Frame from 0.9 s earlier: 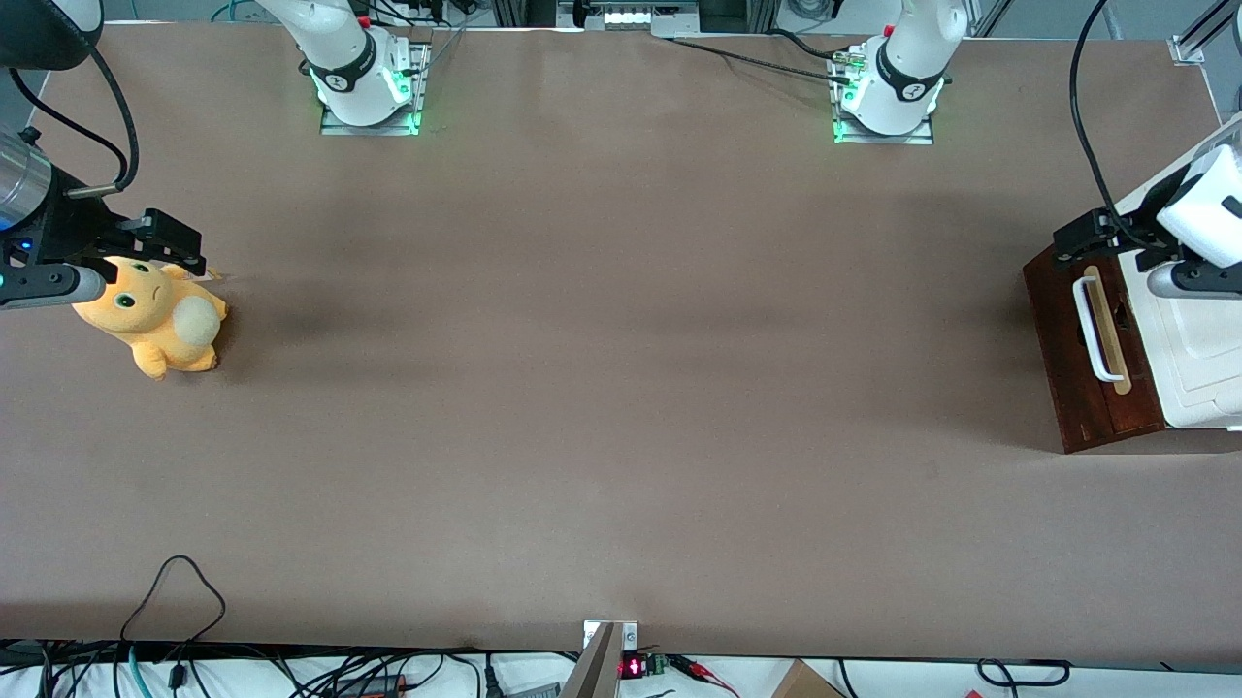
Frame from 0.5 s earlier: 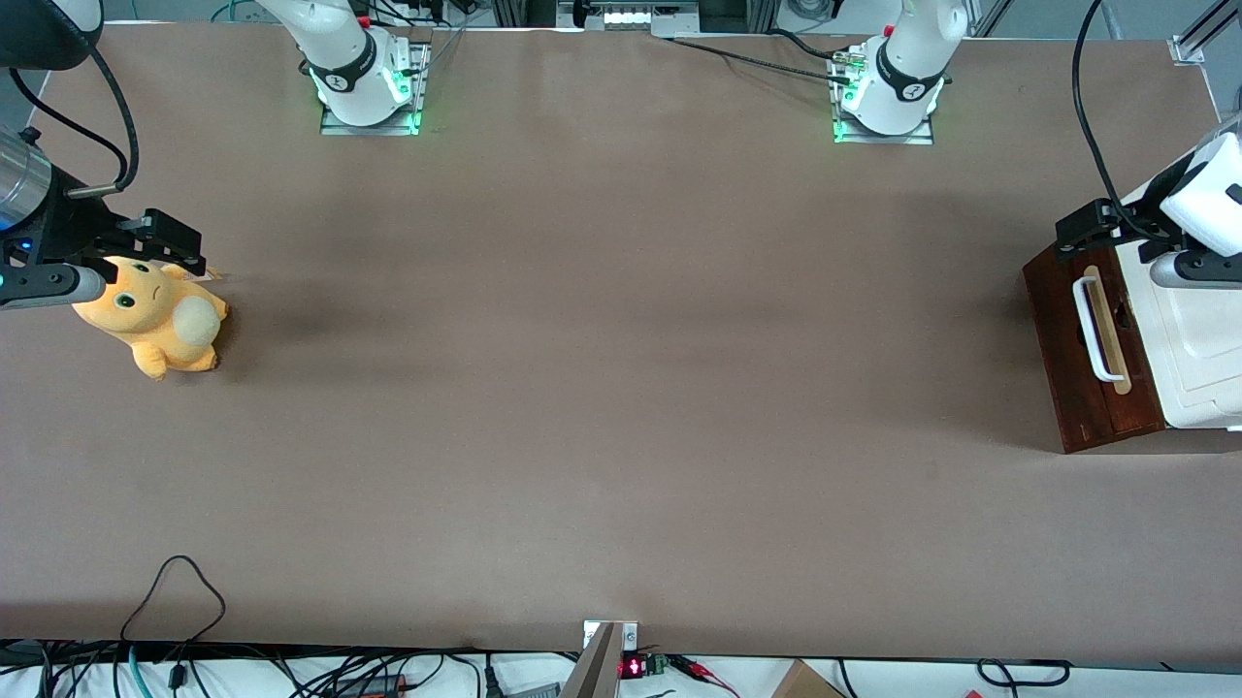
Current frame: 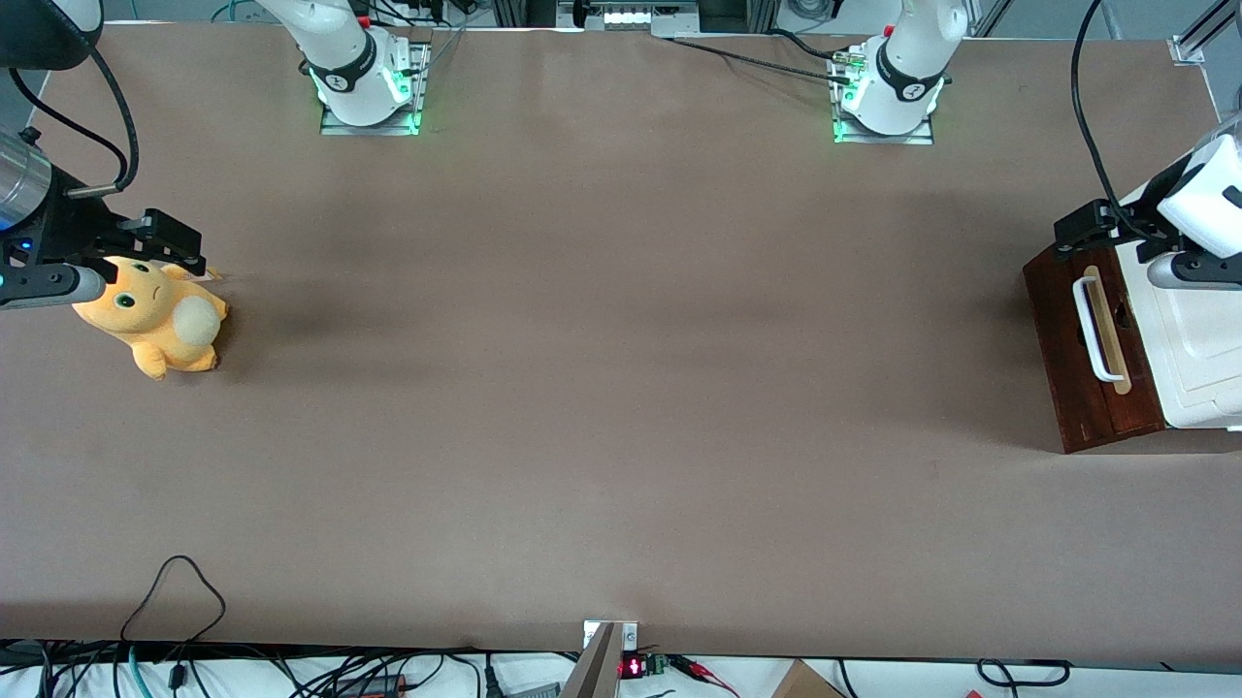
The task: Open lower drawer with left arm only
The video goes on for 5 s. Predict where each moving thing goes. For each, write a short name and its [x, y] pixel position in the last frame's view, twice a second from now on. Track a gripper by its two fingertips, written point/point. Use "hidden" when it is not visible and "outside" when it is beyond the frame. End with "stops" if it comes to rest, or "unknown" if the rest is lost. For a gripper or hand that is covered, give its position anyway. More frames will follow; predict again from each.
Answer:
gripper: [1057, 255]/[1137, 256] [1050, 256]/[1128, 262] [1058, 259]/[1142, 263] [1049, 299]/[1134, 288] [1025, 309]/[1090, 295] [1037, 319]/[1100, 304] [1050, 357]/[1109, 351] [1028, 312]/[1070, 297] [1045, 310]/[1084, 294] [1045, 311]/[1078, 299] [1083, 322]/[1114, 310]

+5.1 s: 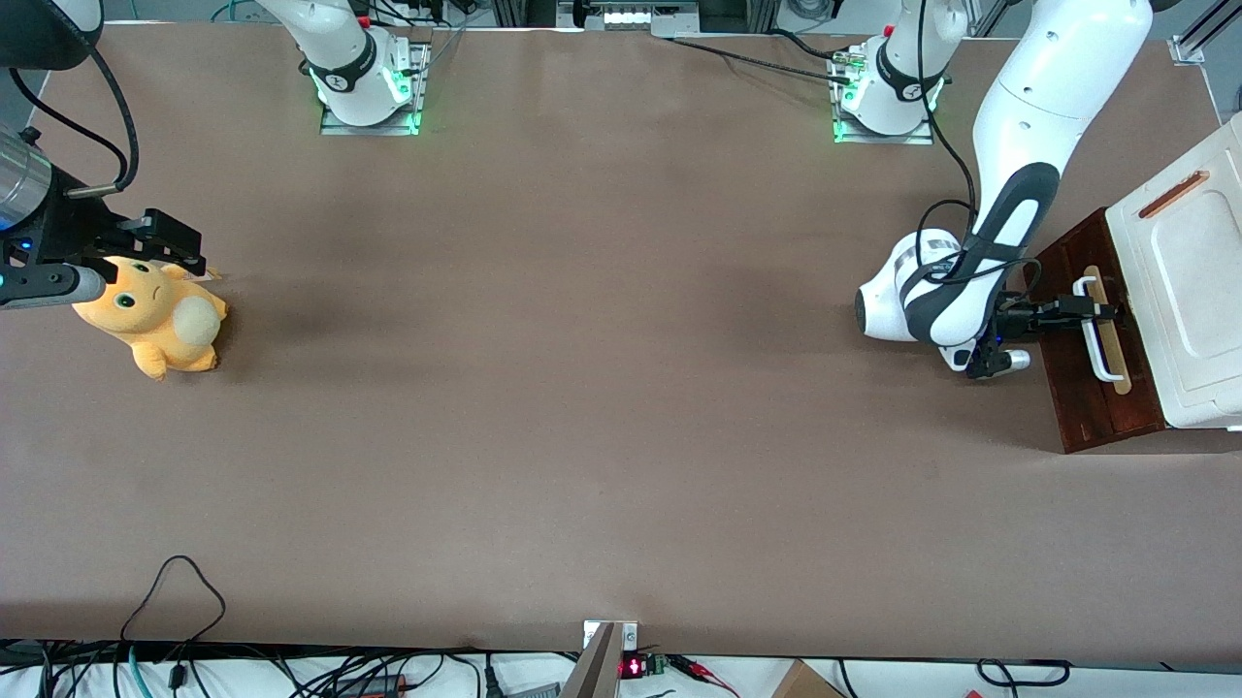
dark wooden drawer with white handle: [1164, 332] [1164, 332] [1164, 332] [1164, 332] [1164, 332] [1160, 332] [1145, 332] [1109, 333] [1081, 335] stops
gripper: [1087, 322]/[1116, 312] [1096, 322]/[1115, 315] [1100, 325]/[1118, 319] [1104, 325]/[1118, 321] [1105, 326]/[1117, 323] [1108, 326]/[1113, 325] [1094, 329]/[1098, 328] [1059, 332]/[1063, 331] [1018, 336]/[1022, 335] [1008, 353]/[1032, 345] [971, 360]/[1035, 342]

